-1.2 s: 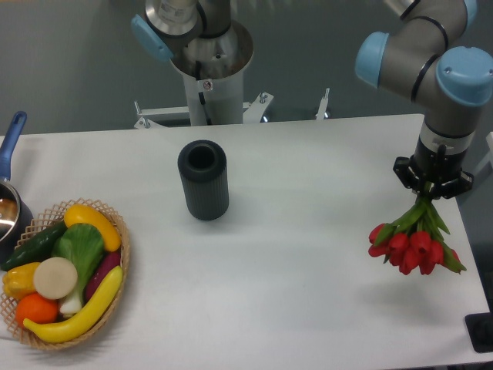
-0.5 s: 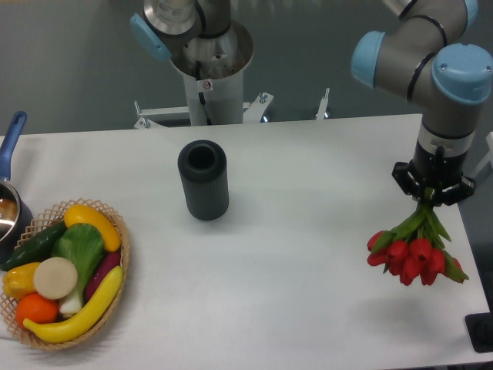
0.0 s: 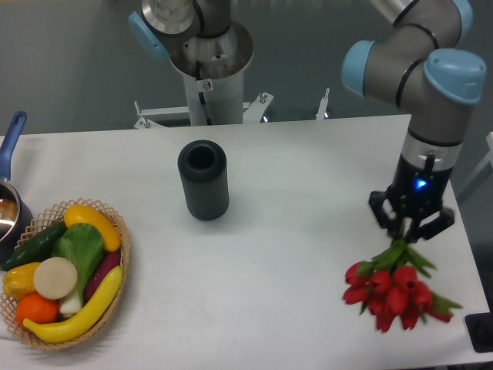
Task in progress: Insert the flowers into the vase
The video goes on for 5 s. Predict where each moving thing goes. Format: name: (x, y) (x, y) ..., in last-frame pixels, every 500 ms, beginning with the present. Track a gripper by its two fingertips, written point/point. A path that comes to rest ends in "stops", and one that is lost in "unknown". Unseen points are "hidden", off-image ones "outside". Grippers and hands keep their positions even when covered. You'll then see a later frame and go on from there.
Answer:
red tulip bouquet: (397, 282) (333, 260) (264, 218) (219, 177) (207, 139) (194, 101) (196, 104) (196, 111) (190, 119) (197, 127) (209, 134)
gripper: (400, 245)/(400, 245) (345, 280)/(345, 280) (268, 259)/(267, 259) (201, 185)/(200, 184) (188, 140)/(185, 137) (186, 132)/(183, 130) (192, 139)/(189, 137) (193, 145)/(188, 140) (186, 149)/(179, 144) (196, 153)/(184, 143) (218, 158)/(191, 139)

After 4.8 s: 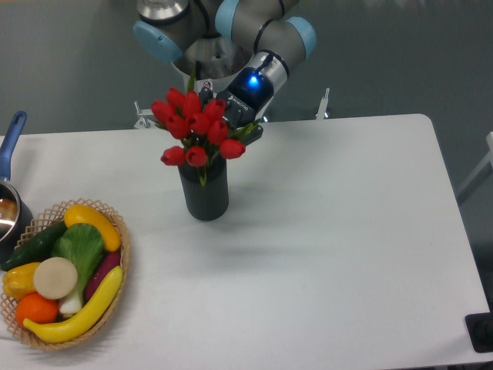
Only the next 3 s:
red tulip bouquet: (201, 133) (218, 135) (224, 124) (223, 130) (187, 140) (193, 141) (195, 141)
dark ribbed cylindrical vase: (203, 180) (210, 183) (217, 187) (218, 188) (210, 187) stops
gripper: (211, 156)/(191, 141) (234, 157)/(195, 131) (243, 142)/(202, 119) (242, 149)/(202, 129) (248, 152)/(209, 134) (303, 137)/(261, 128) (439, 125)/(392, 121)

